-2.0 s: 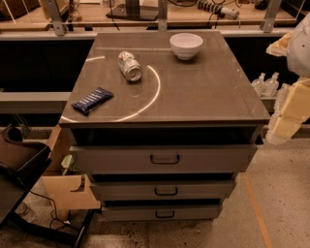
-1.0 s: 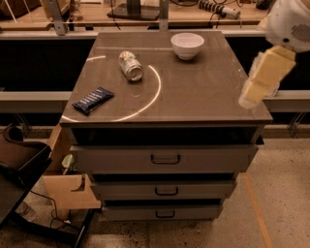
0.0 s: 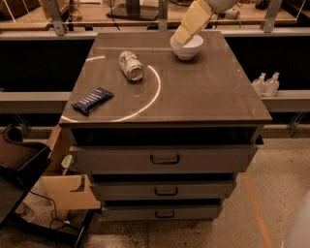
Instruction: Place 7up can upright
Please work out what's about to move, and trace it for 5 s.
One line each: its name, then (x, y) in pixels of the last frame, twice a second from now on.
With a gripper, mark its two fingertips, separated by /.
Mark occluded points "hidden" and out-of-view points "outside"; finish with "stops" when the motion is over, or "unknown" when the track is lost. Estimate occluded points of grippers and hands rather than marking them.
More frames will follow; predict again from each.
robot gripper with yellow fingers: (175, 46)/(212, 2) (167, 47)/(209, 8) (151, 47)/(199, 14) (134, 48)/(185, 19) (119, 48)/(171, 25) (111, 51)/(165, 31) (104, 54)/(156, 36) (102, 58)/(154, 40) (103, 62)/(152, 45) (103, 65)/(151, 49) (102, 68)/(150, 52)

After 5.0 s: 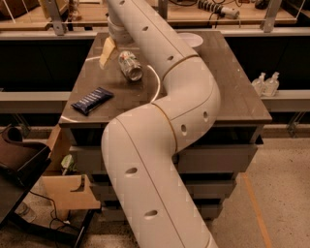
7up can: (131, 66) (131, 66) (130, 66) (129, 66) (128, 65) (128, 63) (129, 60) (140, 40) (157, 24) (174, 15) (187, 16)
robot gripper with yellow fingers: (102, 68)/(150, 52) (103, 72)/(150, 57) (111, 75)/(145, 64) (119, 76)/(140, 68) (119, 75)/(139, 67) (118, 73)/(138, 65) (119, 68)/(139, 61) (128, 47)/(149, 37) (144, 26)/(165, 17) (160, 14)/(180, 7) (171, 16)/(186, 10)

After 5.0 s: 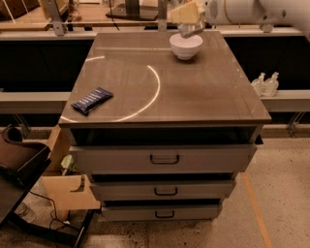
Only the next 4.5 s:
7up can: (187, 16) (155, 41) (139, 50) (133, 51) (132, 54) (132, 55) (132, 58) (134, 60) (139, 62) (140, 62)
robot gripper with yellow fingers: (171, 16)/(186, 10) (142, 45)/(157, 37) (126, 54)/(143, 46) (121, 55)/(138, 46) (119, 58)/(137, 49) (119, 59)/(136, 50) (120, 62)/(137, 52) (123, 65)/(140, 55) (127, 68)/(146, 59) (128, 68)/(147, 59)

